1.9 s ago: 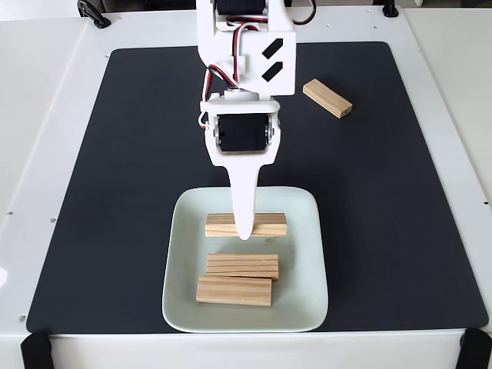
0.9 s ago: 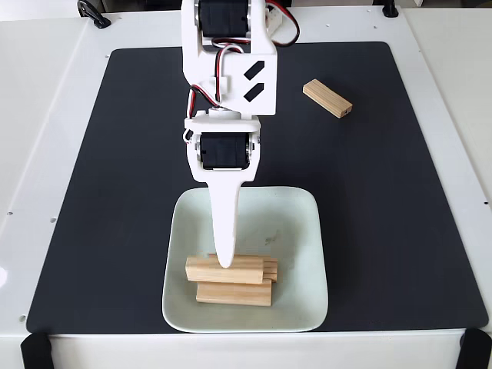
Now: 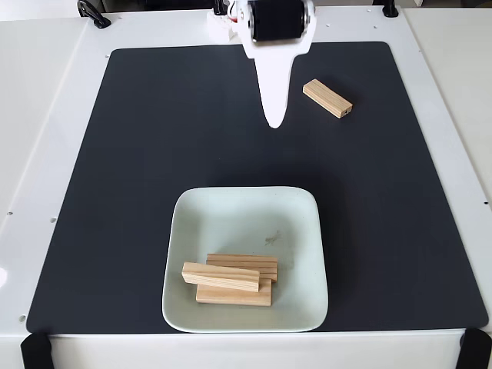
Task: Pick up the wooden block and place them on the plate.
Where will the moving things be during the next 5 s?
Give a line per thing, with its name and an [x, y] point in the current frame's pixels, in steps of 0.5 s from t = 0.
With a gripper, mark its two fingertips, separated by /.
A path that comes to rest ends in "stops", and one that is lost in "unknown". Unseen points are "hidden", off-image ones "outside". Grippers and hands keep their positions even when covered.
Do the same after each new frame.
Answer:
gripper: [271, 128]/[272, 129] [289, 59]/[289, 60] [302, 80]/[302, 80] [331, 68]/[331, 68] [326, 69]/[326, 69] [319, 67]/[318, 68] [320, 58]/[294, 86] [325, 60]/[302, 87] [325, 70]/[303, 97] [327, 81]/[305, 108] [328, 82]/[306, 109]

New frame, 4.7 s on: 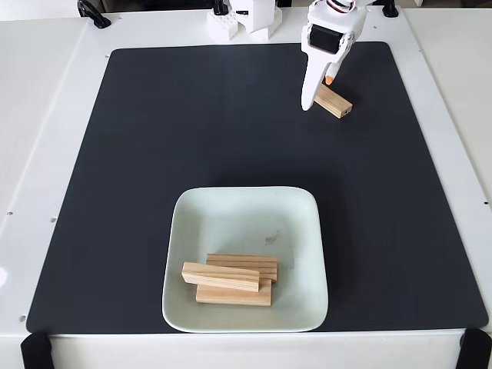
wooden block: [327, 98] [327, 98] [329, 97] [331, 94] [310, 88] [270, 97] [247, 130] [230, 172] [226, 209] [232, 214] [240, 222]
gripper: [327, 82]/[305, 109] [327, 86]/[305, 113] [328, 89]/[308, 114] [327, 90]/[322, 97] [337, 77]/[332, 83] [243, 95]/[242, 98] [224, 108]/[226, 110] [217, 182]/[218, 190] [221, 211]/[221, 221] [227, 212]/[227, 221] [235, 212]/[235, 221]

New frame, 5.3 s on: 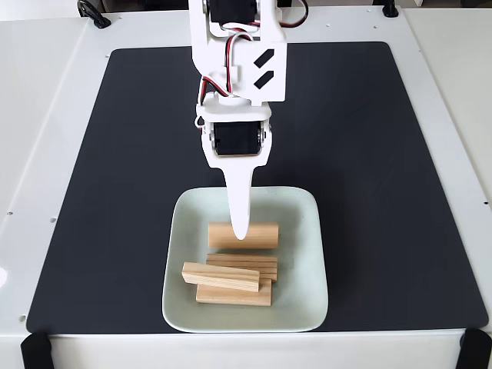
gripper: [239, 213]/[240, 236] [239, 201]/[240, 232] [251, 139]/[251, 139] [257, 40]/[257, 40] outside [252, 46]/[252, 46] [248, 82]/[248, 82] stops

